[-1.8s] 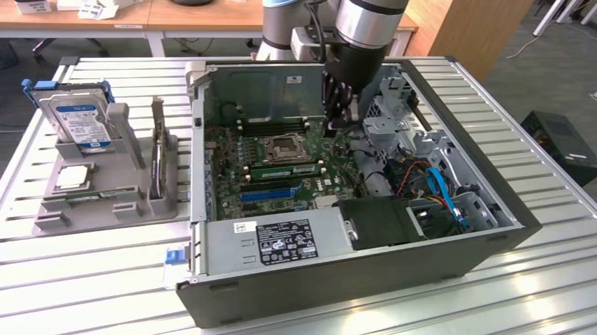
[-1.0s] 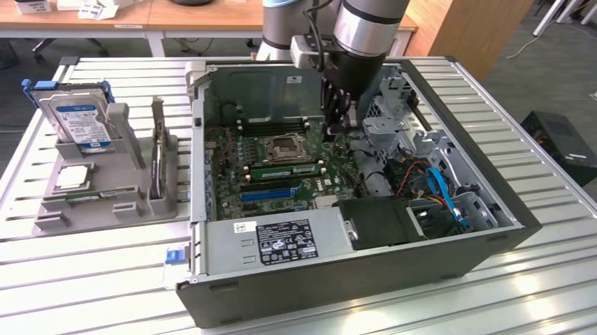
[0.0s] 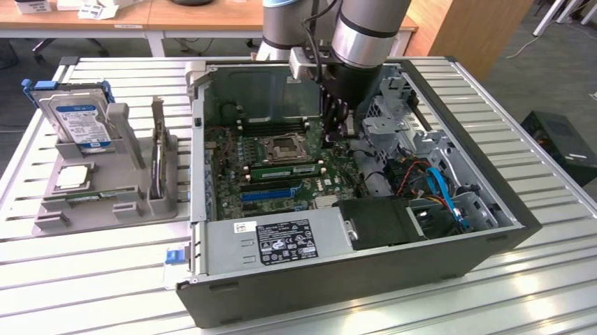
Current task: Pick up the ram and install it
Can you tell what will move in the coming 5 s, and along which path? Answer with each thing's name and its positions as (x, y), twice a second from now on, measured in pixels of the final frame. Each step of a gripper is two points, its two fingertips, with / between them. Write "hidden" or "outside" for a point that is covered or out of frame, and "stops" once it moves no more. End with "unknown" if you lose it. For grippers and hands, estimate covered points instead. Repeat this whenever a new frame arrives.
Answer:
black robot gripper: (326, 147)/(326, 142) (326, 150)/(326, 145) (326, 152)/(326, 147) (325, 154)/(325, 150) (325, 156)/(325, 151) (325, 157)/(325, 153) stops

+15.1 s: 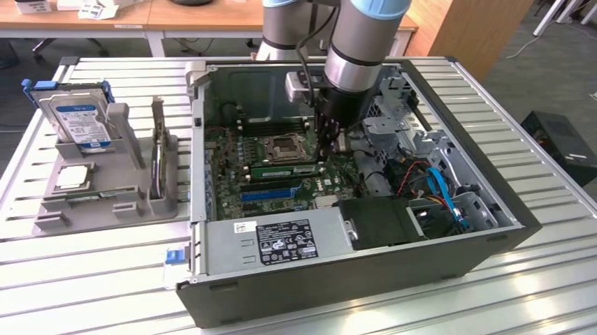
black robot gripper: (321, 161)/(321, 156) (321, 160)/(321, 155) (322, 158)/(322, 153) (323, 157)/(323, 152) (321, 156)/(321, 152) (318, 156)/(318, 152) (314, 157)/(314, 152) (311, 158)/(311, 153) (308, 158)/(308, 154) (304, 158)/(304, 154) (300, 159)/(300, 154)

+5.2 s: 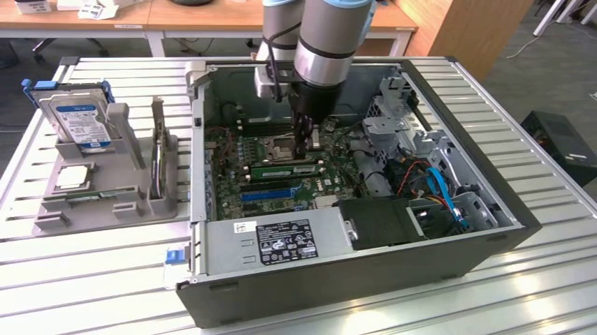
black robot gripper: (298, 159)/(298, 154) (294, 159)/(294, 154) (289, 159)/(289, 155) (284, 160)/(284, 155) (279, 160)/(279, 155) (275, 161)/(275, 156) (272, 161)/(272, 156) stops

